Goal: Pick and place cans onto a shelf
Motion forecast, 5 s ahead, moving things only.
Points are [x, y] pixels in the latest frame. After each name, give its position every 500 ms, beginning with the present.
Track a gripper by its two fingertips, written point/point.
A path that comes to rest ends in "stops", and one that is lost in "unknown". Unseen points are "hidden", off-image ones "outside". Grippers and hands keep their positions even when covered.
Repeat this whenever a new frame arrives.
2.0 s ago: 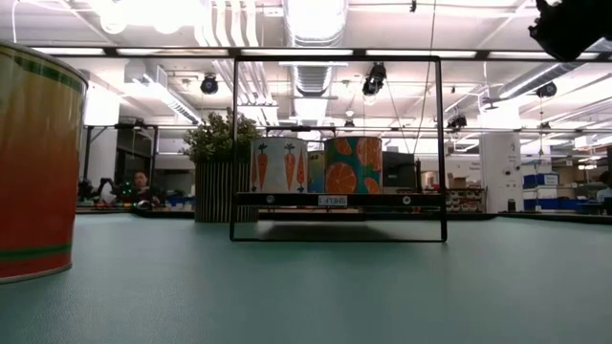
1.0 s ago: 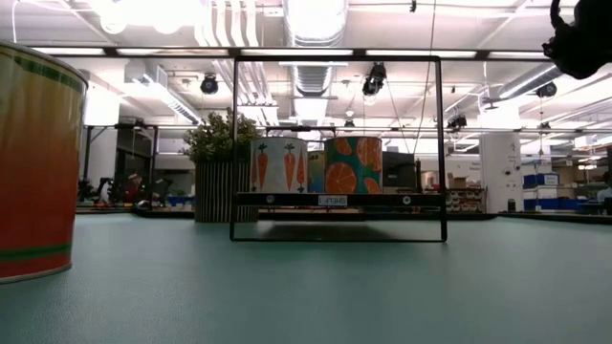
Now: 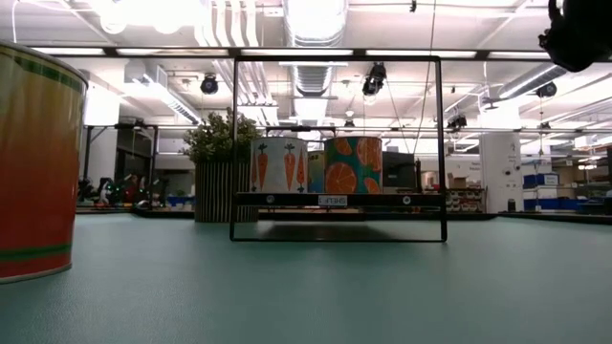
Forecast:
green and blue labeled can: hidden hidden [550, 107] [488, 85] [419, 72] [387, 92] [369, 138] [369, 165] hidden hidden hidden
robot's right gripper: outside outside outside [463, 55]/[488, 72] [409, 43]/[432, 63] [377, 64]/[396, 79] [363, 122]/[378, 128] [363, 152]/[377, 155] [358, 146]/[373, 150] [346, 145]/[364, 150] [346, 106]/[362, 116]

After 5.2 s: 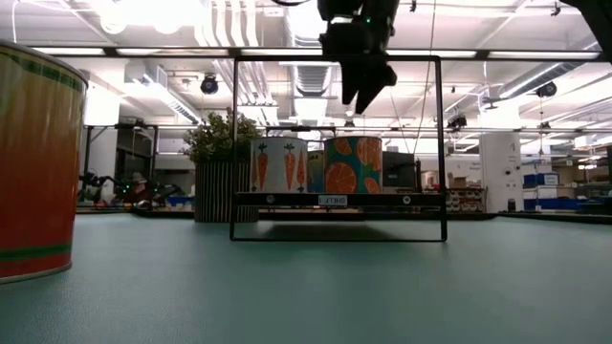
robot's right gripper: [349, 103]/[360, 111] [362, 137]/[362, 137] [348, 146]/[348, 146] [326, 146]/[326, 146] [313, 147]/[313, 147] [303, 146]/[303, 146] [294, 148]/[295, 148] [294, 147]/[294, 147] [293, 146]/[293, 146] [293, 145]/[293, 145] [293, 140]/[293, 140]

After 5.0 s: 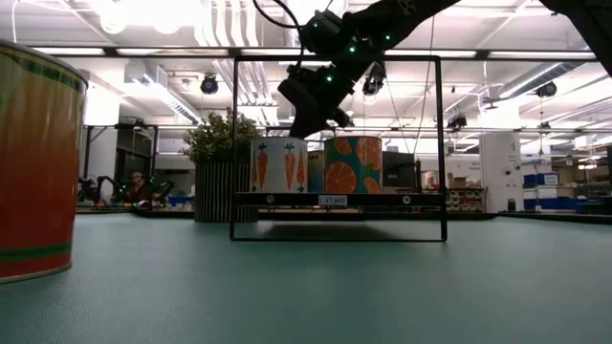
robot's left gripper: outside outside outside [190, 41]/outside [113, 25]/outside [42, 28]/outside outside outside/[47, 19] outside/[45, 40] outside/[55, 70] outside/[30, 83]
robot's right gripper: [293, 140]/[293, 140] [288, 74]/[289, 74] [306, 16]/[306, 16] outside outside outside outside stops

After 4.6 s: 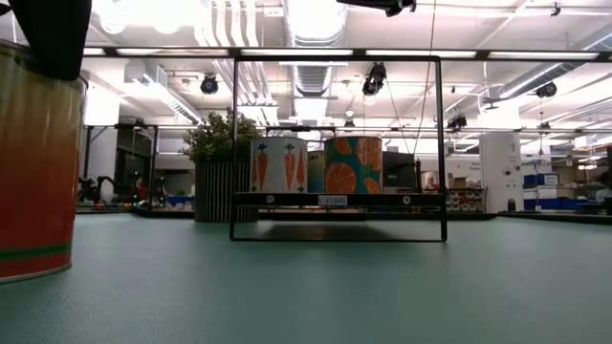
red and yellow can: [34, 161] [34, 161] [121, 111] [207, 60] [293, 10] [326, 72] [337, 142] [346, 151] [344, 159] [342, 166] [342, 166]
robot's left gripper: outside/[51, 80] outside/[31, 83] outside outside outside [314, 47]/[327, 40] [329, 118]/[341, 115] [339, 127]/[352, 122] [339, 135]/[352, 130] [341, 136]/[354, 131] [348, 57]/[358, 52]
robot's right gripper: outside outside outside [359, 5]/[359, 5] outside outside outside outside outside outside outside

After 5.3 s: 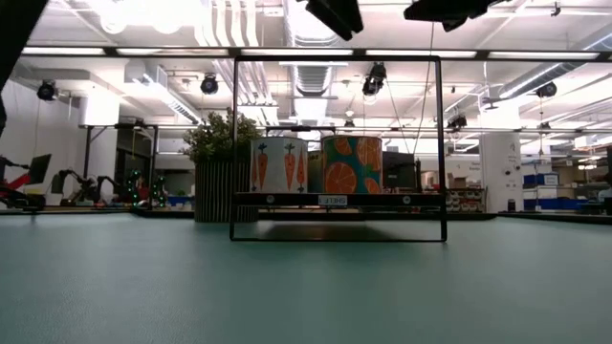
red and yellow can: [342, 166] [342, 166] [342, 166] [342, 166] [342, 166] [341, 166] [339, 166] [337, 166] [330, 167] stops
robot's left gripper: [348, 33]/[355, 25] [289, 25]/[292, 2] [223, 4]/outside outside stops
robot's right gripper: [403, 13]/[403, 13] [399, 24]/[399, 24] [361, 53]/[361, 53] [347, 109]/[347, 109] [333, 134]/[333, 134] [329, 140]/[329, 140] [328, 128]/[329, 128] [329, 141]/[329, 141] [321, 145]/[321, 145] stops

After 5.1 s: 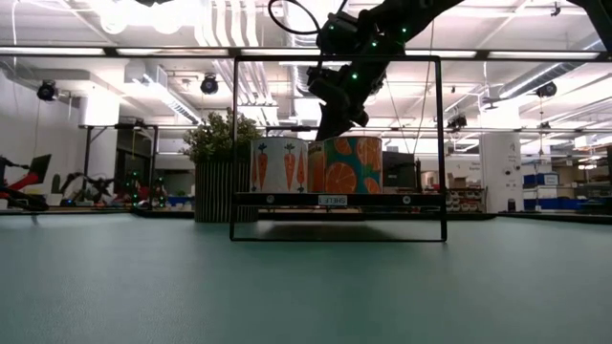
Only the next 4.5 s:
robot's left gripper: outside outside outside outside outside outside [186, 8]/outside [148, 14]/[147, 14] [125, 18]/[125, 18] [127, 29]/[127, 29]
robot's right gripper: [319, 144]/[319, 144] [320, 144]/[320, 144] [314, 133]/[314, 133] [304, 83]/[304, 83] [336, 82]/[336, 82] [362, 82]/[362, 82] [405, 61]/[405, 61] [442, 66]/[442, 66] [461, 68]/[461, 68] [474, 71]/[473, 71]

